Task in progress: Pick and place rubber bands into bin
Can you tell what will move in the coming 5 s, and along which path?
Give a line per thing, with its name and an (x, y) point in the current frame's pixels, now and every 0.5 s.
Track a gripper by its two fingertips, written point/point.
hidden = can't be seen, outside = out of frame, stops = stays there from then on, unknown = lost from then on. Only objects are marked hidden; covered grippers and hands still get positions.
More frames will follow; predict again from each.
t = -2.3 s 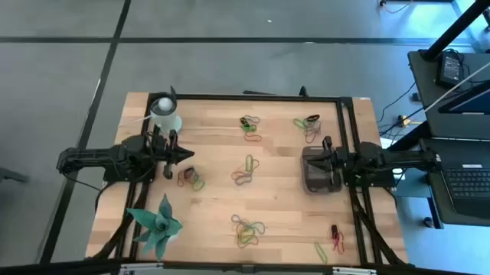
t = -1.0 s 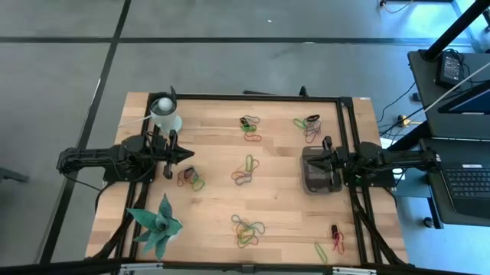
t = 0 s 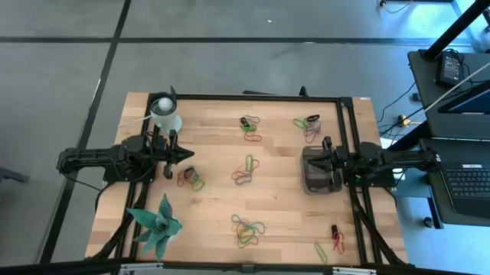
robot's right gripper: (308, 162)/(307, 161) (309, 160)/(309, 160) (296, 134)/(296, 134) (260, 125)/(260, 125) (248, 125)/(249, 123) (259, 146)/(263, 142) (252, 160)/(256, 156) (249, 156)/(253, 151) (249, 160)/(253, 156) (250, 157)/(250, 157) (244, 146)/(245, 146)

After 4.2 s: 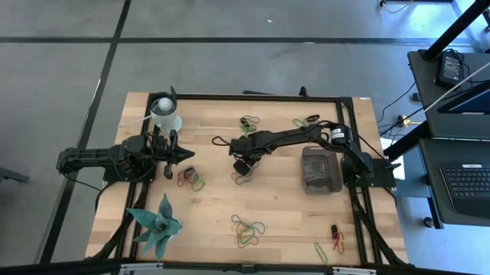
robot's left gripper: (195, 155)/(195, 155) (195, 155)/(195, 155) (195, 155)/(195, 155) (195, 154)/(195, 154) (195, 154)/(195, 154) (195, 153)/(195, 153) (194, 146)/(194, 146) (195, 140)/(195, 140) (217, 136)/(217, 136) (228, 146)/(228, 146) (224, 148)/(224, 148)
robot's right gripper: (250, 159)/(252, 157) (243, 153)/(243, 153) (256, 145)/(256, 145) (298, 151)/(298, 151) (317, 169)/(317, 169) (317, 173)/(317, 173) (314, 172)/(318, 171) (316, 167)/(321, 165) (319, 167)/(323, 163) (315, 165)/(319, 161) (300, 161)/(303, 156)

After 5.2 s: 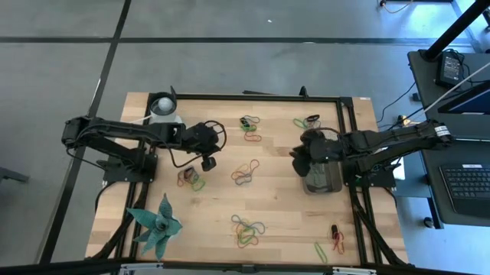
robot's left gripper: (220, 149)/(220, 150) (214, 147)/(214, 148) (191, 151)/(193, 156) (186, 160)/(187, 163) (188, 160)/(190, 166) (185, 164)/(187, 170) (181, 156)/(183, 160) (185, 162)/(187, 166) (188, 163)/(190, 168) (184, 165)/(186, 170) (185, 171)/(185, 171)
robot's right gripper: (288, 153)/(292, 149) (279, 133)/(282, 129) (281, 135)/(284, 131) stops

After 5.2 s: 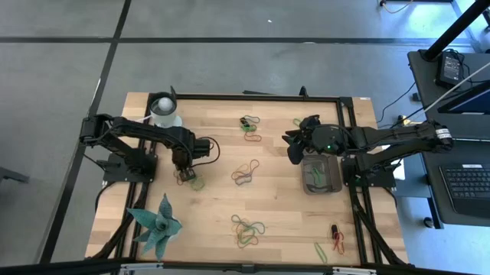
robot's left gripper: (182, 168)/(182, 168) (190, 165)/(190, 165) (190, 166)/(190, 167) (189, 164)/(190, 166) (191, 160)/(194, 164) (191, 163)/(195, 169) (188, 167)/(188, 167) (222, 147)/(222, 147) (285, 148)/(285, 148) (323, 161)/(323, 161) (320, 166)/(320, 166)
robot's right gripper: (282, 137)/(285, 133) (282, 137)/(285, 133) (282, 138)/(285, 134) (282, 138)/(285, 134) (282, 138)/(285, 134) (282, 138)/(285, 134) (282, 138)/(285, 134) (285, 135)/(288, 131) (318, 105)/(322, 102) (325, 104)/(329, 100) (326, 108)/(330, 104)

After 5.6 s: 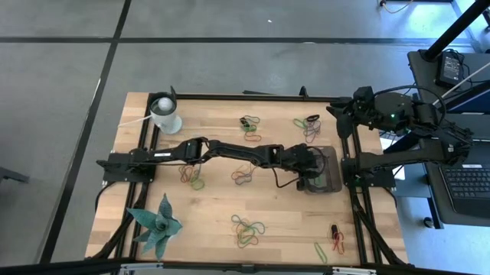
robot's left gripper: (318, 168)/(318, 174) (318, 164)/(319, 171) (311, 162)/(311, 173) (315, 155)/(315, 165) (285, 158)/(285, 158) (256, 165)/(256, 165) (233, 160)/(233, 160) (202, 143)/(202, 143) (190, 139)/(190, 140) (188, 134)/(188, 134) (187, 131)/(187, 131)
robot's right gripper: (326, 108)/(330, 104) (326, 115)/(330, 111) (326, 123)/(329, 119) (333, 126)/(337, 122) (332, 126)/(336, 122) (316, 128)/(321, 124) (289, 129)/(293, 124) (262, 121)/(266, 117) (250, 110)/(254, 108) (247, 122)/(251, 119) (246, 126)/(250, 123)

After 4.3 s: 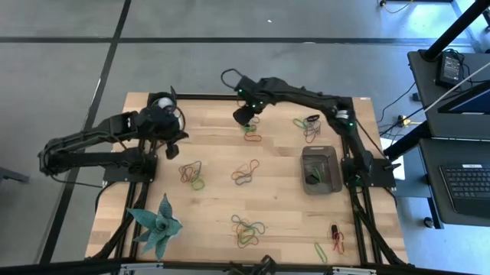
gray rubber band: (250, 120) hidden hidden hidden (258, 126) (267, 135) stops
robot's left gripper: (188, 136)/(188, 136) (187, 132)/(187, 132) (187, 131)/(187, 131) (186, 133)/(186, 133) (186, 133)/(186, 133) (186, 134)/(187, 134) (195, 139)/(195, 139) (215, 156)/(215, 156) (229, 175)/(229, 175) (235, 179)/(235, 179) (235, 178)/(235, 178)
robot's right gripper: (246, 115)/(250, 112) (249, 126)/(252, 123) (246, 124)/(248, 123) (251, 122)/(251, 122) (261, 108)/(261, 108) (292, 104)/(292, 104) (322, 129)/(322, 129) (323, 160)/(323, 160) (316, 171)/(316, 171) (316, 173)/(319, 171) (317, 176)/(320, 174)

